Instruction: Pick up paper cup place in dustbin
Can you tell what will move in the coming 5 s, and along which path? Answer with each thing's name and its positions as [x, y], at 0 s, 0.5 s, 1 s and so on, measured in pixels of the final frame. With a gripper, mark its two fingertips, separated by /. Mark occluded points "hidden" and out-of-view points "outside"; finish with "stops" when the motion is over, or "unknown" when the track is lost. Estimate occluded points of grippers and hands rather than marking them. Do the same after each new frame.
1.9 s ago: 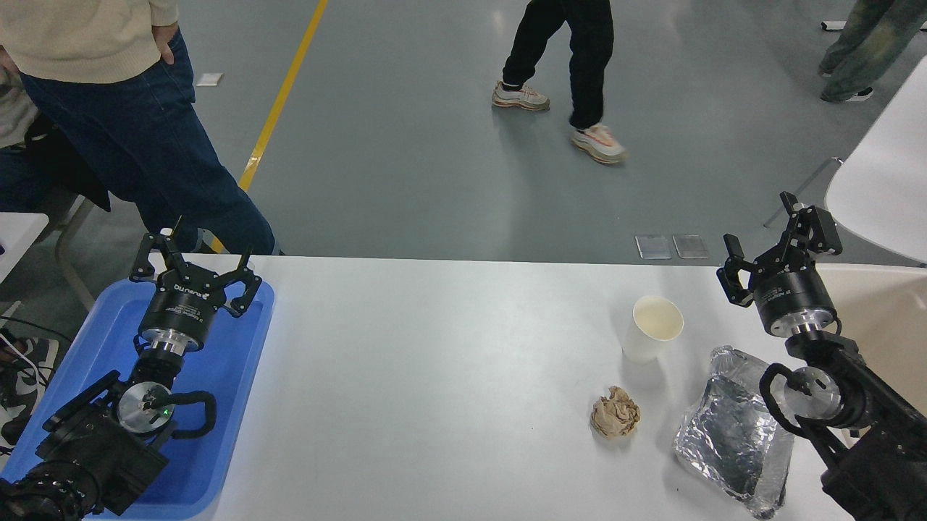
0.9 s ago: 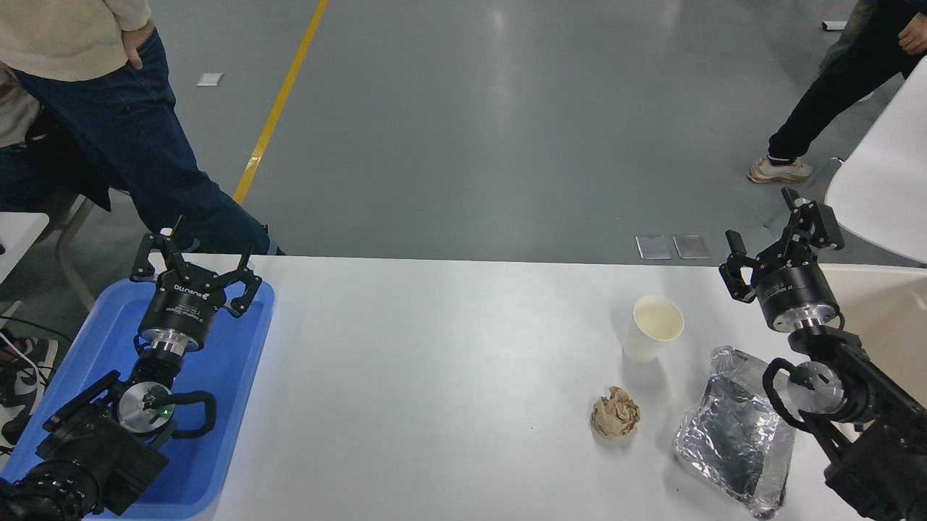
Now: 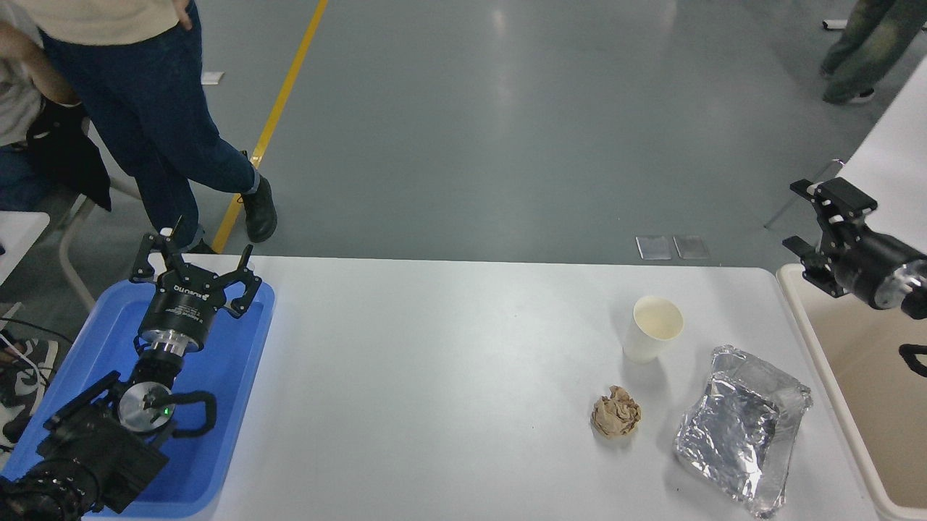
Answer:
white paper cup: [653, 329] [653, 329] [653, 329] [653, 329] [653, 329] [653, 329] [653, 329] [653, 329] [654, 329] [659, 327] [672, 314]
robot's right gripper: [793, 187]/[787, 240] [735, 201]/[774, 236] [677, 214]/[739, 223] [666, 187]/[735, 178] [666, 212]/[730, 204] [645, 268]/[707, 268] [646, 284]/[702, 283] [663, 312]/[718, 314] [672, 321]/[695, 323] [688, 334]/[688, 334] [700, 319]/[700, 319]

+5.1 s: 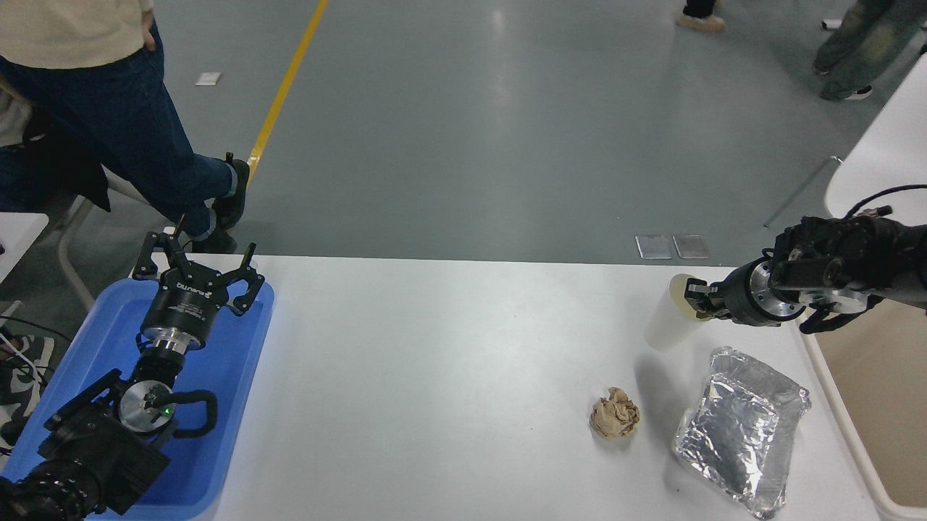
white paper cup: [675, 311] [692, 283] [718, 243] [796, 231] [913, 239] hidden hidden [921, 362] hidden hidden hidden
robot's right gripper: [704, 314]/[704, 314] [724, 284]/[724, 284] [752, 239]/[752, 239] [848, 227]/[848, 227] outside outside outside outside outside [878, 303]/outside [805, 294]/[880, 315]

